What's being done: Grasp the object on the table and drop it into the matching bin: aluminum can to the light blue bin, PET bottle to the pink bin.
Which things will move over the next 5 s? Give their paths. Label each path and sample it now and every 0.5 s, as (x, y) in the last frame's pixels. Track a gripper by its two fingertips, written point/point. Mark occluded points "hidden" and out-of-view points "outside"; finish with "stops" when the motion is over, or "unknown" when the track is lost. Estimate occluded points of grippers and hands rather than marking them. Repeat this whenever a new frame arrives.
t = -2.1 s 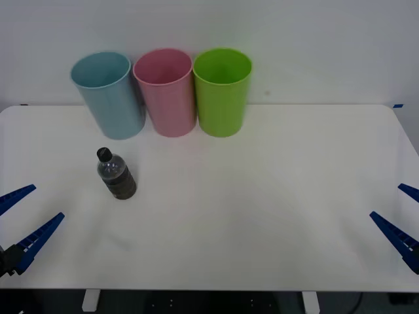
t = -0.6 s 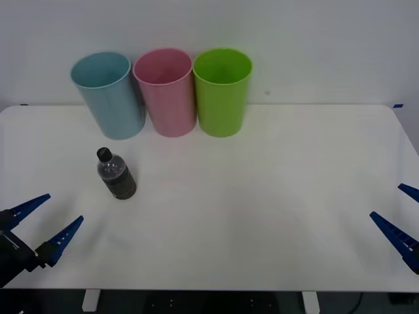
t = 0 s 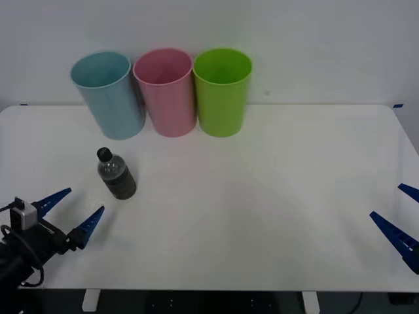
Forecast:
PET bottle with black cap: (117, 175) (117, 175) (117, 175) (117, 175) (116, 175) (115, 174) (114, 175) (102, 175) (72, 175) (55, 147) (62, 88)
robot's left gripper: (102, 205)/(72, 190) (117, 194)/(86, 181) (124, 186)/(94, 174) (130, 179)/(101, 168) (134, 176)/(105, 164) (128, 174)/(111, 167) (122, 172)/(117, 170) (110, 172)/(104, 169) (82, 172)/(76, 169) (66, 138)/(60, 136) (73, 80)/(68, 79)

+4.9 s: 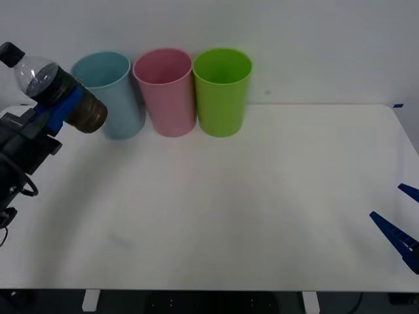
PET bottle with black cap: (58, 92) (83, 59) (117, 36) (141, 25) (155, 23) (158, 25) (170, 80) (170, 100) stops
robot's left gripper: (73, 86)/(68, 85) (91, 51)/(85, 51) (128, 30)/(122, 30) (152, 24)/(145, 22) (163, 22)/(156, 21) (172, 22)/(149, 18) (177, 24)/(143, 21) (165, 34)/(134, 31) (135, 57)/(106, 51) (102, 95)/(74, 83) (73, 142)/(45, 121)

